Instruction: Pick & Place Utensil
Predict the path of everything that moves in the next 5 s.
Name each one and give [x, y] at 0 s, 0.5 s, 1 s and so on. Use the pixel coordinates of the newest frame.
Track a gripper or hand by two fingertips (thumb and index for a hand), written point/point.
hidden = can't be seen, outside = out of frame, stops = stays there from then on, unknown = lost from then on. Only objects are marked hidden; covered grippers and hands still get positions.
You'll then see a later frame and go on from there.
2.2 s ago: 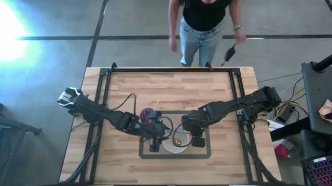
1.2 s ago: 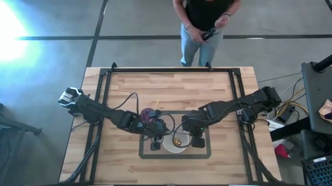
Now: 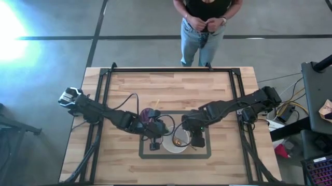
iridescent metal fork: [182, 140] [181, 135] [179, 128] [177, 125] [175, 123] [172, 121] [172, 117] [172, 114] stops
hand on the left: [205, 23]/[203, 28] [207, 19]/[204, 23] [208, 16]/[205, 20] [209, 13]/[206, 18] [210, 12]/[207, 17] [212, 11]/[209, 16] [220, 14]/[218, 19] [228, 14]/[226, 21] outside outside outside
hand on the right: [206, 22]/[209, 28] [207, 24]/[206, 30] [206, 24]/[204, 31] [204, 25]/[201, 31] [205, 27]/[203, 33] [208, 29]/[206, 35] [217, 18]/[217, 24] [227, 9]/[229, 13] [239, 5]/[242, 8] outside [225, 12]/[227, 15]
robot's left gripper: [168, 131]/[168, 131] [166, 128]/[167, 128] [163, 120]/[163, 120] [160, 119]/[160, 119] [158, 117]/[158, 117] [158, 116]/[158, 116] [158, 113]/[158, 113] [158, 111]/[158, 111] [158, 111]/[158, 111] [158, 111]/[158, 111] [158, 110]/[159, 114]
robot's right gripper: [191, 137]/[191, 133] [198, 132]/[197, 127] [203, 125]/[203, 120] [197, 131]/[197, 126] [187, 131]/[186, 127] [183, 125]/[182, 120] [182, 124]/[182, 114] [181, 121]/[182, 113] [182, 118]/[182, 116] [182, 114]/[182, 114] [181, 115]/[181, 114]

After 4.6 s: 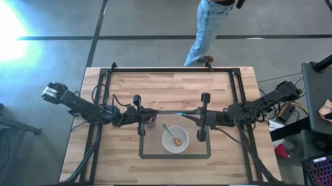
iridescent metal fork: [173, 114] [172, 114] [180, 110] [189, 107] [195, 106] [192, 114] [189, 121] [187, 126] [181, 132] [178, 136] [178, 137]
hand on the left: outside outside outside outside outside outside outside outside [196, 5]/[196, 10] [207, 4]/[208, 8] [207, 6]/[207, 14]
hand on the right: outside [225, 12]/[227, 15] [213, 11]/[215, 15] [202, 11]/[204, 15] [198, 14]/[200, 18] [219, 29]/[222, 32] [220, 37]/[222, 40] [204, 25]/[206, 28] [206, 5]/[207, 9] outside outside
robot's left gripper: [158, 111]/[158, 111] [158, 109]/[159, 115] [157, 108]/[158, 115] [157, 111]/[158, 118] [158, 113]/[158, 120] stops
robot's right gripper: [182, 114]/[182, 114] [181, 115]/[181, 115] [191, 110]/[191, 110] [203, 101]/[203, 101] [203, 100]/[203, 100] [200, 105]/[200, 105] [196, 111]/[196, 110] [194, 114]/[194, 114] [189, 120]/[189, 120] [182, 125]/[182, 125] [182, 125]/[182, 125]

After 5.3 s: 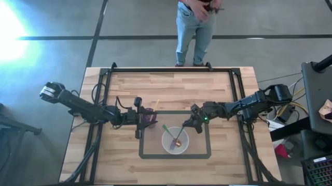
hand on the left: [209, 5]/[208, 18] [234, 3]/[234, 7] outside outside outside outside outside outside outside outside outside
robot's left gripper: [158, 113]/[158, 121] [158, 113]/[158, 121] [158, 113]/[158, 121] [158, 113]/[158, 121] [158, 113]/[158, 121] [158, 113]/[158, 121] [156, 108]/[156, 114] [147, 101]/[147, 107] [132, 103]/[132, 104] [129, 111]/[129, 111] [128, 114]/[128, 114]
robot's right gripper: [182, 125]/[182, 125] [182, 124]/[182, 124] [183, 124]/[183, 124] [183, 125]/[183, 124] [183, 126]/[184, 124] [186, 123]/[186, 121] [188, 117]/[188, 115] [191, 105]/[191, 103] [195, 101]/[195, 98] [200, 94]/[200, 91] [209, 93]/[208, 90]

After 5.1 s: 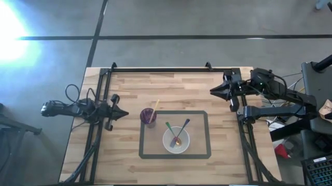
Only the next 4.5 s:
robot's right gripper: [210, 93]/[210, 91] [215, 94]/[215, 94] [215, 100]/[215, 100] [213, 104]/[213, 104] [210, 104]/[210, 104] stops

